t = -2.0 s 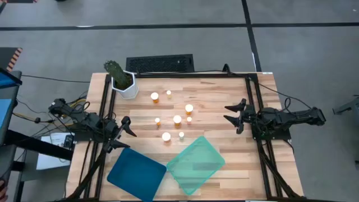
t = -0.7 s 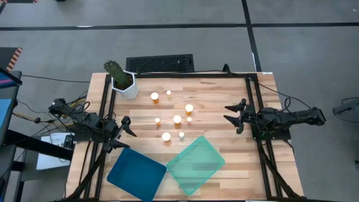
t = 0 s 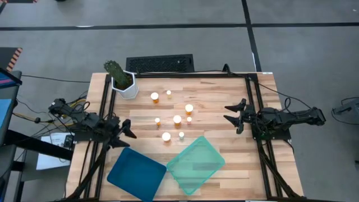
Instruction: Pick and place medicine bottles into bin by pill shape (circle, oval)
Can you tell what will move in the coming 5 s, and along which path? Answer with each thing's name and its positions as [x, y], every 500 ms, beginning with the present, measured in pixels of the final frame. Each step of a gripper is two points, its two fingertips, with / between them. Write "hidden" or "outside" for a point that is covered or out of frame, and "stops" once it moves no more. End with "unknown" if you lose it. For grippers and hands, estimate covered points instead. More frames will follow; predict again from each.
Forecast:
large orange pill bottle: [155, 98] [155, 98] [155, 98] [155, 98] hidden hidden hidden hidden [155, 98] [159, 97] [162, 114]
robot's left gripper: [137, 139]/[130, 146] [136, 110]/[136, 113] [130, 100]/[128, 102] [145, 92]/[152, 97] [157, 85]/[161, 93] [158, 90]/[160, 97] [154, 92]/[156, 100] [154, 92]/[156, 100] [154, 93]/[155, 99] [156, 88]/[158, 94] [161, 111]/[162, 119]
robot's right gripper: [223, 115]/[225, 107] [224, 113]/[225, 107] [228, 105]/[228, 100] [229, 102]/[229, 98] [229, 103]/[229, 98] stops

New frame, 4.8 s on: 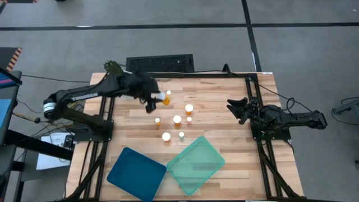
large orange pill bottle: [164, 99] [159, 138] [144, 156] [133, 162] [129, 157] [129, 159] stops
robot's left gripper: [161, 96]/[163, 103] [156, 133]/[157, 141] [144, 158]/[145, 166] [127, 154]/[131, 161] [127, 153]/[131, 160] [128, 153]/[131, 161] [127, 157]/[132, 166] [138, 137]/[144, 146] [161, 113]/[165, 122] [158, 113]/[162, 122] [158, 116]/[161, 124]

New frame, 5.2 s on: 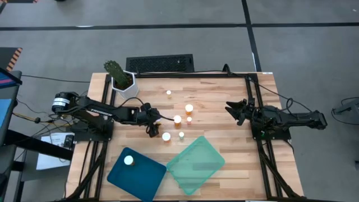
small orange pill bottle: [158, 122] [159, 121] [164, 117] [185, 107] hidden hidden hidden hidden hidden hidden hidden
robot's left gripper: [158, 117]/[161, 124] [159, 118]/[160, 122] [168, 114]/[169, 118] [187, 104]/[188, 108] [211, 135]/[212, 140] [210, 151]/[211, 156] [208, 151]/[208, 156] [208, 151]/[208, 156] [207, 152]/[207, 156] [207, 150]/[207, 158] [207, 147]/[208, 158]

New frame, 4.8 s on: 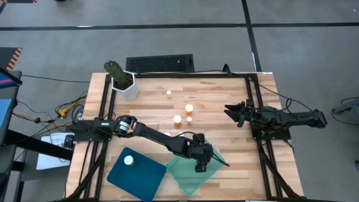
robot's left gripper: [207, 149]/[208, 159] [207, 140]/[208, 151] [187, 89]/[191, 100] [170, 80]/[175, 88] [170, 88]/[175, 95] [168, 89]/[172, 96] [168, 90]/[171, 95] [168, 91]/[170, 94] [169, 91]/[170, 94] [170, 92]/[171, 93] [170, 89]/[173, 94]

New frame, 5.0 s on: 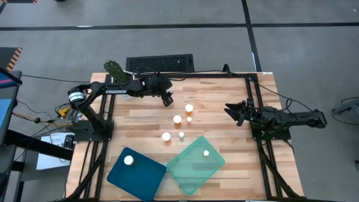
robot's left gripper: [170, 89]/[173, 94] [170, 90]/[174, 99] [171, 97]/[174, 106] [172, 97]/[173, 106] [171, 100]/[172, 108] [171, 101]/[171, 105] [170, 100]/[171, 103] [170, 95]/[172, 104] [172, 96]/[172, 105] [174, 97]/[173, 106] [173, 99]/[172, 107]

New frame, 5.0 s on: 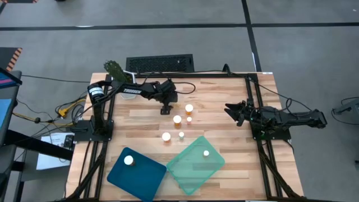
small yellow pill bottle: [171, 103] hidden hidden hidden hidden hidden hidden hidden hidden [133, 104] [132, 106]
large orange pill bottle: [177, 121] [177, 121] [177, 121] [177, 121] [176, 125] [174, 128] [170, 131] [167, 133] [166, 131] [161, 125] [158, 122]
robot's left gripper: [173, 99]/[172, 107] [173, 101]/[172, 105] [167, 101]/[167, 104] [151, 100]/[150, 104] [140, 101]/[139, 105] [134, 104]/[133, 107] [135, 103]/[133, 107] [135, 103]/[133, 107] [136, 102]/[133, 108] [140, 102]/[143, 107] [142, 103]/[148, 104]

